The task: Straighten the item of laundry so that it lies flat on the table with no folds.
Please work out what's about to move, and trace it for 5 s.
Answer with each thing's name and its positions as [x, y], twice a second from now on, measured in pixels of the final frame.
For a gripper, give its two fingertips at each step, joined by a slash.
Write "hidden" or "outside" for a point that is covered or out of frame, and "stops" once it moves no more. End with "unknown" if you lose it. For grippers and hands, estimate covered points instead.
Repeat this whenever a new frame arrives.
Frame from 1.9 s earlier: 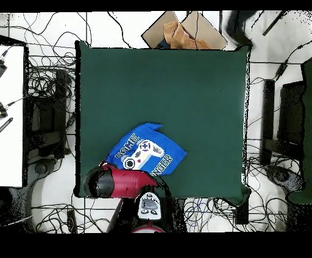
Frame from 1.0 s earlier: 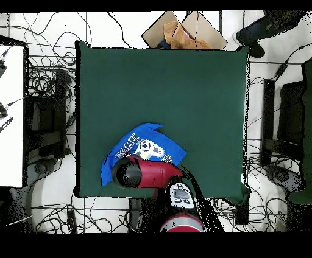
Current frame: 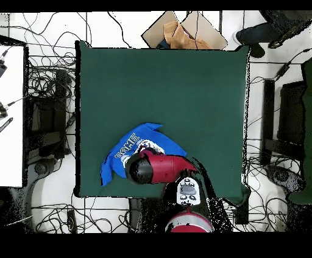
blue printed t-shirt: [143, 154] [143, 154] [143, 154] [144, 154] [146, 154] [154, 153] [157, 153] [157, 153] [158, 153] [162, 153] [171, 155]
gripper: [151, 150]/[159, 153] [162, 150]/[170, 153] [167, 152]/[175, 154] [167, 152]/[175, 154] [172, 152]/[172, 152] [182, 153]/[182, 153] [184, 153]/[184, 153] [184, 152]/[184, 152] [184, 153]/[184, 153] [188, 154]/[188, 154] [200, 163]/[200, 163]

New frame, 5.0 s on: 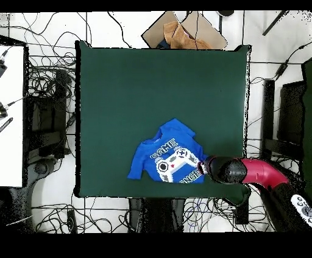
blue printed t-shirt: [171, 155] [181, 158] [195, 160] [201, 159] stops
gripper: [200, 162]/[200, 162] [213, 168]/[213, 168] [228, 166]/[228, 166] [238, 164]/[238, 164] [230, 164]/[238, 162] [207, 158]/[215, 155] [189, 151]/[197, 148] [179, 145]/[187, 143] [176, 147]/[184, 144] [177, 149]/[185, 147] [177, 149]/[183, 148]

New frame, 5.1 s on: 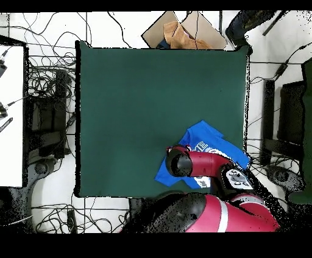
blue printed t-shirt: [201, 159] [201, 159] [201, 159] [199, 158] [193, 154] [181, 149] [169, 144] [160, 140] [156, 138] [154, 137] [148, 129]
gripper: [177, 149]/[181, 148] [177, 149]/[177, 149] [177, 148]/[177, 148] [176, 148]/[176, 148] [167, 143]/[167, 143] [155, 137]/[155, 137] [140, 134]/[140, 134] [133, 132]/[133, 132] [130, 128]/[130, 128] [128, 124]/[128, 124] [126, 112]/[126, 112]

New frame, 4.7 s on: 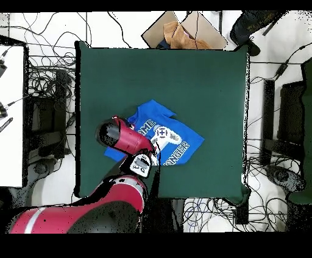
blue printed t-shirt: [153, 136] [146, 127] [140, 118] [137, 114] stops
gripper: [128, 124]/[128, 124] [126, 113]/[126, 113] [120, 99]/[120, 99] [119, 91]/[119, 91] [119, 88]/[127, 92] [125, 94]/[133, 99] [136, 112]/[144, 117] [155, 118]/[163, 122] [170, 113]/[178, 117] [167, 115]/[175, 119] [163, 122]/[171, 125]

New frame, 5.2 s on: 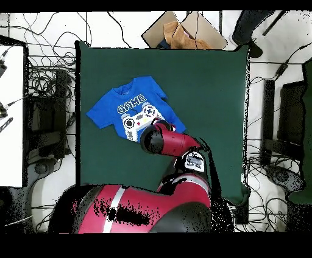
blue printed t-shirt: [137, 113] [137, 113] [142, 114] [142, 114] [142, 114] [142, 114] [142, 114] [142, 114] [143, 114] [144, 114] [156, 118]
gripper: [165, 122]/[170, 124] [168, 123]/[168, 123] [183, 128]/[183, 128] [215, 142]/[215, 142] [215, 141]/[215, 141] [195, 137]/[203, 139] [180, 134]/[188, 136] [170, 132]/[178, 133] [171, 131]/[180, 132] [174, 130]/[174, 130] [187, 130]/[187, 130]

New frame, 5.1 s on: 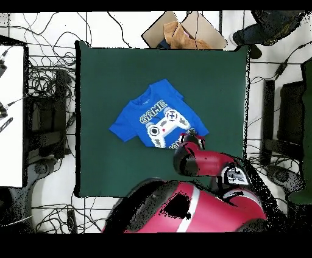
blue printed t-shirt: [159, 119] [177, 129] [182, 131] stops
gripper: [194, 134]/[194, 134] [210, 145]/[210, 145] [215, 150]/[215, 150] [212, 147]/[212, 147] [213, 149]/[222, 150] [208, 153]/[216, 154] [202, 154]/[210, 156] [196, 156]/[204, 158] [184, 162]/[192, 166] [178, 160]/[185, 164] [181, 151]/[186, 158]

